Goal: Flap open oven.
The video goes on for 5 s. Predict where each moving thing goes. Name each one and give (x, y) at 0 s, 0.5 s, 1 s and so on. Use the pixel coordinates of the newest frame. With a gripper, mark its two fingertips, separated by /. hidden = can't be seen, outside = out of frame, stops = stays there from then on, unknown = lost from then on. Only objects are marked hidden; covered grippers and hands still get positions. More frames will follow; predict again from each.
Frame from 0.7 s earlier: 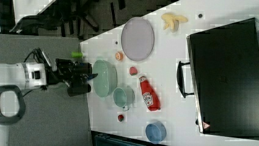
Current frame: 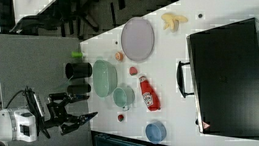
oven door with black handle: (192, 79) (192, 79) (192, 79) (192, 79) (192, 79) (192, 79) (191, 79) (188, 79) (184, 78) stops
robot gripper: (98, 113)/(89, 97) (108, 105)/(102, 95) (118, 96)/(115, 93) (147, 90)/(143, 90) (181, 85)/(177, 88) (189, 84)/(184, 87) (190, 83)/(186, 85) (184, 82)/(180, 84) (177, 81)/(174, 82) (173, 81)/(171, 82) (176, 83)/(174, 83)

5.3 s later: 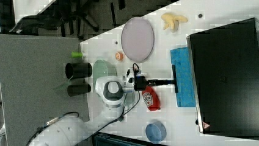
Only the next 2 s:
robot gripper: (176, 81)/(174, 82) (150, 75)/(148, 73) (130, 81)/(127, 78) (106, 90)/(103, 86) (93, 94)/(90, 90)

